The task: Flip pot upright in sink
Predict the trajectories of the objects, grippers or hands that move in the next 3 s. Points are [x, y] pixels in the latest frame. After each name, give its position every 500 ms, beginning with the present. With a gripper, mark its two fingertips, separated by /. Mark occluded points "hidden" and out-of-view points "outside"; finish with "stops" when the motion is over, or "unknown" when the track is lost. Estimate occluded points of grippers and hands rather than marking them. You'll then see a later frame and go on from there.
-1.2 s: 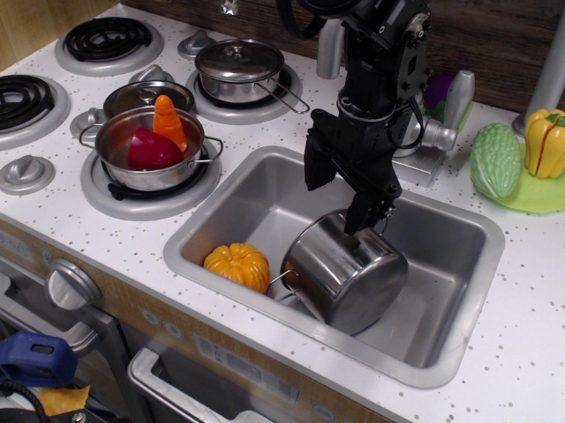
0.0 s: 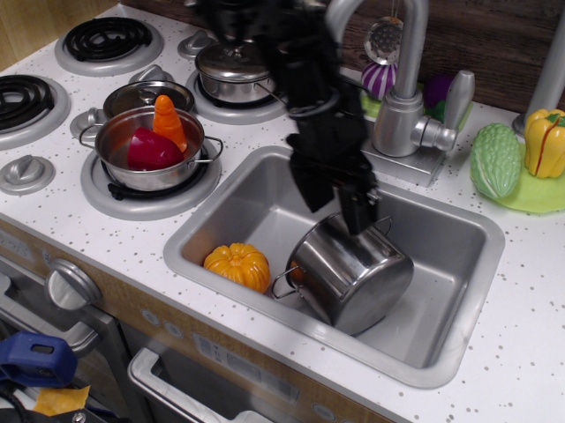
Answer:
tall steel pot: [350, 273] [353, 274] [359, 277] [373, 282] [384, 288] [372, 285] [353, 275]
black robot gripper: [315, 210]/[356, 232] [324, 219]/[369, 232] [350, 236]/[396, 241] [376, 248]/[412, 253] [406, 263]/[428, 269] [412, 278]/[425, 286] [398, 283]/[406, 294]

